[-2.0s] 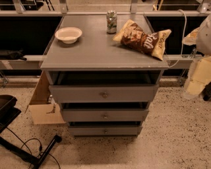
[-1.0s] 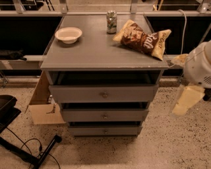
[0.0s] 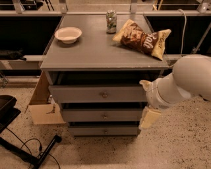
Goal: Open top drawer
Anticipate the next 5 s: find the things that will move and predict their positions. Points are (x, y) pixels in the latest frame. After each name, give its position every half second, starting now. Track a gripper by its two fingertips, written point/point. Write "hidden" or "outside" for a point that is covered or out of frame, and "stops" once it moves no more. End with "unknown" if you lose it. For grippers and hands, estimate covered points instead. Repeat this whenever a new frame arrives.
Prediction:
robot gripper: (140, 82)/(142, 128) (133, 85)/(136, 127) (130, 85)/(133, 127) (127, 81)/(132, 121) (126, 79)/(130, 117) (125, 77)/(129, 114) (126, 78)/(128, 109) (126, 83)/(127, 103) (127, 88)/(127, 97) (127, 89)/(128, 97) (127, 90)/(128, 99)

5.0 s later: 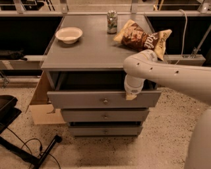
gray wooden drawer with knob: (104, 90) (104, 92) (104, 93) (104, 93) (104, 93) (104, 94) stops
robot gripper: (127, 90)/(128, 99) (128, 91)/(129, 101) (128, 93)/(130, 103) (128, 93)/(130, 104) (129, 94)/(131, 105) (129, 94)/(131, 105) (129, 95)/(131, 106) (129, 93)/(133, 110) (129, 85)/(137, 119) (129, 88)/(136, 122) (128, 96)/(134, 130)

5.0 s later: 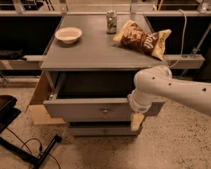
gray wooden drawer with knob: (104, 95) (104, 100) (104, 105) (104, 107) (104, 109) (104, 112) (104, 113) stops
robot gripper: (128, 96)/(134, 130) (127, 104)/(130, 127) (127, 113)/(129, 127) (127, 116)/(130, 131) (127, 119)/(130, 135) (127, 123)/(130, 139) (127, 125)/(130, 141) (127, 126)/(131, 142) (127, 126)/(131, 142) (127, 125)/(133, 146) (125, 119)/(139, 158)

